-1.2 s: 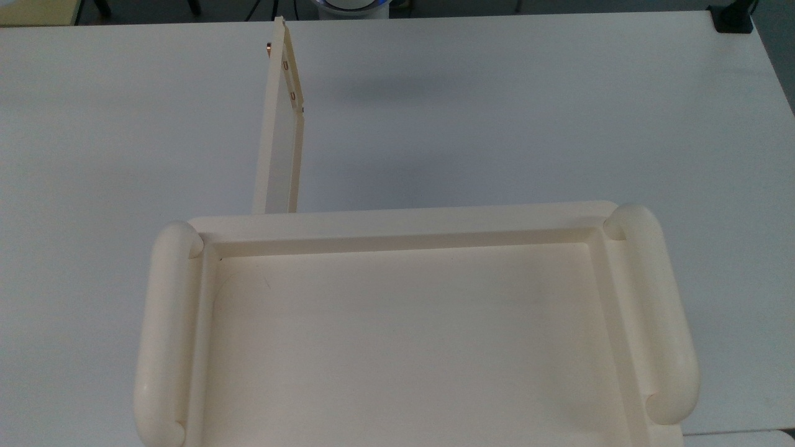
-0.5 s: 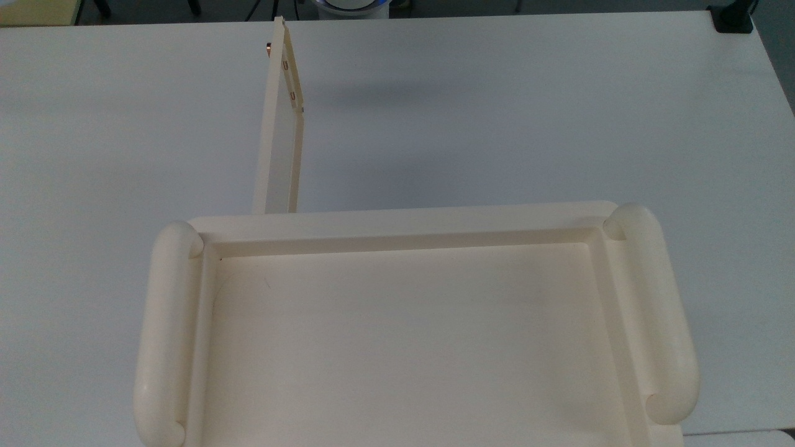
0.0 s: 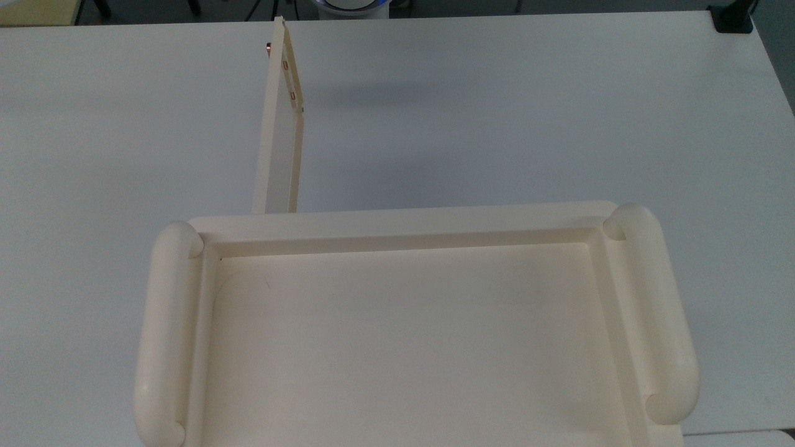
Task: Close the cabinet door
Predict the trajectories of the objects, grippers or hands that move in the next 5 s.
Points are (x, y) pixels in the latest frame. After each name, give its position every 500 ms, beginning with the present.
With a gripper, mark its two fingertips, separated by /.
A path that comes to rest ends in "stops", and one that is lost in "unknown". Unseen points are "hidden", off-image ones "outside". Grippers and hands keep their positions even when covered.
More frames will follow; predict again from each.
cream cabinet door: (280, 144) (280, 144) (299, 149) (333, 160) (359, 173) (386, 192) (412, 216) (422, 232) hidden hidden hidden
gripper: (235, 2)/(291, 5) (243, 22)/(258, 22) (238, 85)/(254, 83) (265, 109)/(265, 109) (349, 127)/(349, 127) (397, 167)/(398, 167) (439, 202)/(439, 202) (463, 225)/(464, 225) (455, 259)/(455, 258) (448, 266)/(449, 266) (439, 234)/(439, 234)

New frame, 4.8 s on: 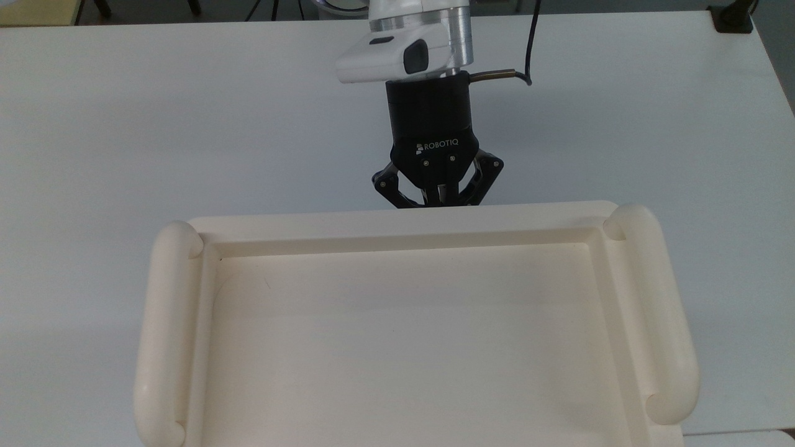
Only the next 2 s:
gripper: (447, 258)/(447, 258) (382, 153)/(388, 153) (293, 71)/(354, 73) (269, 34)/(339, 46) (236, 24)/(304, 40)

